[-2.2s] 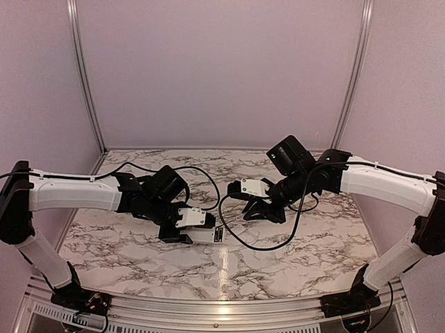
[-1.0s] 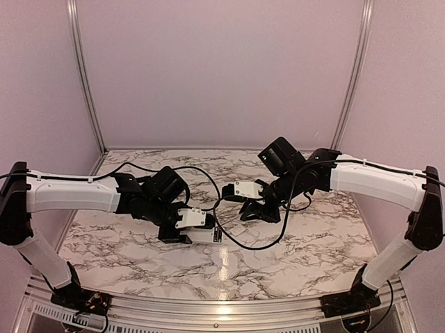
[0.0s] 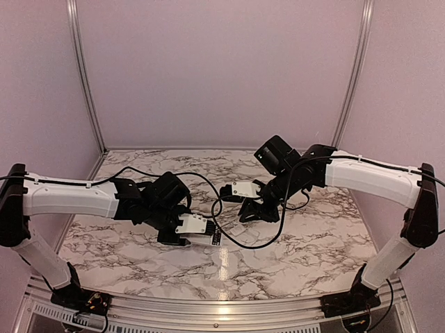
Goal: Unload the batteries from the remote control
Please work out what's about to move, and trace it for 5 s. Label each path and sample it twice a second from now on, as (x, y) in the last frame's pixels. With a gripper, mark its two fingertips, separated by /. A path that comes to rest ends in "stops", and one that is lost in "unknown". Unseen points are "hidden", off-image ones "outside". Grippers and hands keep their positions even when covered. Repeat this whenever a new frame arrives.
white remote control: (199, 238) (198, 229) (202, 216) (202, 216) (203, 216) (204, 216) (206, 212) (208, 210) (209, 211) (211, 219) (213, 223)
small black battery: (218, 238) (219, 235) (228, 260) (232, 263) stops
small black battery: (215, 238) (216, 229) (220, 216) (220, 216) (221, 216) (222, 212) (221, 206) (222, 203) (223, 203) (224, 213) (226, 219)
thin clear-handled screwdriver: (236, 219) (235, 218) (236, 223) (236, 223) (238, 219) (245, 206) (247, 201) (249, 205) (247, 204) (245, 205) (243, 208)
robot's left gripper: (191, 224)/(189, 242) (191, 213)/(190, 231) (192, 207)/(191, 225) (192, 206)/(191, 224) (193, 207)/(192, 226) (192, 207)/(194, 225) (191, 199)/(196, 216) (190, 203)/(197, 220) (192, 202)/(199, 219) (193, 212)/(200, 229) (195, 219)/(203, 235)
robot's right gripper: (241, 222)/(241, 218) (238, 223)/(237, 219) (239, 226)/(238, 223) (239, 226)/(238, 223) (240, 223)/(240, 220) (249, 208)/(249, 205) (255, 200)/(257, 198) (256, 207)/(259, 206) (254, 205)/(257, 204) (248, 205)/(251, 204) (246, 208)/(248, 207)

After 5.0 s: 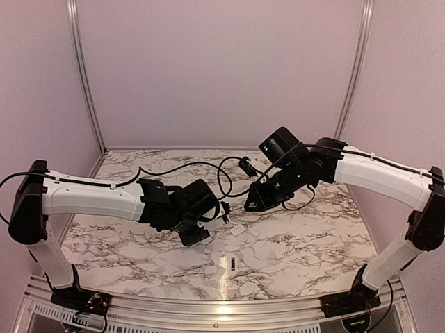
small black battery: (226, 219) (226, 221) (226, 221) (228, 222) (229, 224) (229, 223) (230, 223) (231, 224) stops
robot's left gripper: (195, 219)/(203, 235) (195, 220)/(203, 237) (195, 220)/(202, 237) (198, 224)/(206, 240) (199, 223)/(206, 239) (198, 224)/(206, 240) (200, 223)/(208, 239) (201, 224)/(209, 240) stops

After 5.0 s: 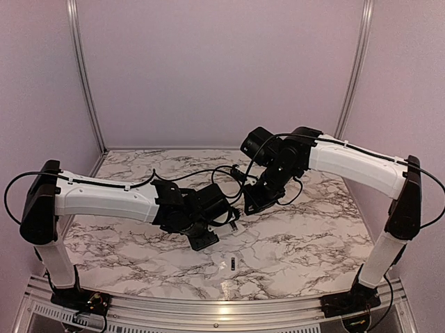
white remote control: (220, 228) (217, 231) (212, 232) (210, 234) (208, 236) (208, 238) (208, 240) (210, 241) (210, 243) (206, 243) (204, 245)
small black battery: (234, 226) (230, 228) (227, 228) (226, 229) (224, 232) (224, 233) (225, 236) (227, 236) (226, 238) (222, 239) (221, 241)
thin clear-handled screwdriver: (245, 214) (243, 216) (242, 218) (241, 219) (241, 222) (242, 223) (243, 225) (245, 225) (247, 227) (250, 229) (250, 220)
robot's left gripper: (204, 225)/(211, 241) (202, 227)/(209, 243) (198, 228)/(205, 244) (196, 228)/(203, 245) (194, 230)/(200, 247) (195, 230)/(201, 248) (196, 233)/(201, 250) (199, 233)/(204, 250) (200, 235)/(205, 251) (195, 233)/(199, 250) (194, 235)/(198, 251)
robot's right gripper: (246, 213)/(249, 212) (246, 215)/(249, 213) (244, 216)/(247, 215) (244, 218)/(247, 216) (244, 220)/(246, 219) (247, 220)/(249, 218) (248, 225)/(250, 223) (251, 222)/(252, 221) (252, 225)/(254, 224) (256, 229)/(258, 228) (256, 216)/(257, 214)

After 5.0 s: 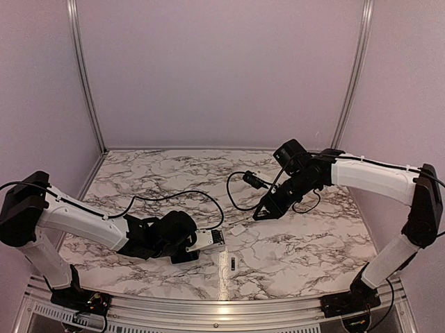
white remote control: (204, 245) (205, 246) (205, 246) (206, 247) (207, 247) (205, 247) (204, 246) (206, 245) (206, 241) (204, 234) (196, 226)
small black battery: (221, 241) (222, 241) (222, 242) (223, 243) (223, 243) (222, 243) (221, 242) (229, 254) (232, 258) stops
thin clear-handled screwdriver: (250, 219) (246, 225) (244, 224) (242, 221) (241, 225) (241, 229) (240, 230) (241, 228) (245, 219) (256, 205) (280, 199)
robot's left gripper: (195, 234)/(198, 251) (196, 233)/(199, 250) (195, 233)/(198, 250) (196, 233)/(199, 250) (197, 233)/(200, 250) (196, 233)/(199, 250) (196, 232)/(198, 249) (196, 232)/(198, 249) (198, 230)/(201, 247) (191, 225)/(199, 240) (181, 225)/(195, 232)
robot's right gripper: (255, 217)/(256, 216) (250, 225)/(252, 223) (248, 220)/(249, 219) (248, 220)/(249, 219) (246, 225)/(247, 223) (244, 229)/(245, 228) (243, 230)/(244, 228) (244, 228)/(244, 227) (246, 220)/(247, 219) (261, 206)/(263, 205) (282, 202)/(284, 201)

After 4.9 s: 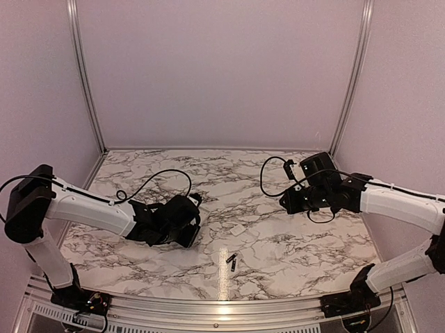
thin clear-handled screwdriver: (280, 199) (282, 198) (282, 203) (280, 206) (272, 205) (261, 210) (255, 215) stops
robot's left gripper: (182, 224)/(196, 232) (176, 231)/(191, 234) (177, 232)/(195, 233) (174, 232)/(200, 234) (164, 206)/(192, 210) (146, 200)/(175, 204) (139, 201)/(168, 205) (138, 203)/(167, 207) (131, 198)/(161, 201) (117, 180)/(149, 184) (85, 156)/(117, 156)
robot's right gripper: (281, 201)/(284, 201) (283, 203)/(286, 203) (283, 206)/(286, 205) (282, 208)/(285, 208) (273, 207)/(276, 207) (261, 213)/(263, 213) (256, 217)/(259, 217) (254, 221)/(260, 220) (252, 206)/(269, 202) (264, 154)/(287, 150) (309, 140)/(335, 143)

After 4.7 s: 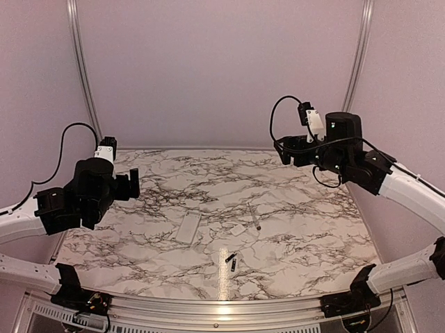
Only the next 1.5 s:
robot's left gripper: (106, 169)/(137, 171) (75, 157)/(106, 155) (74, 162)/(105, 158) (76, 163)/(106, 159)
robot's right gripper: (275, 144)/(299, 141) (318, 149)/(345, 154) (320, 155)/(346, 160) (319, 155)/(346, 160)

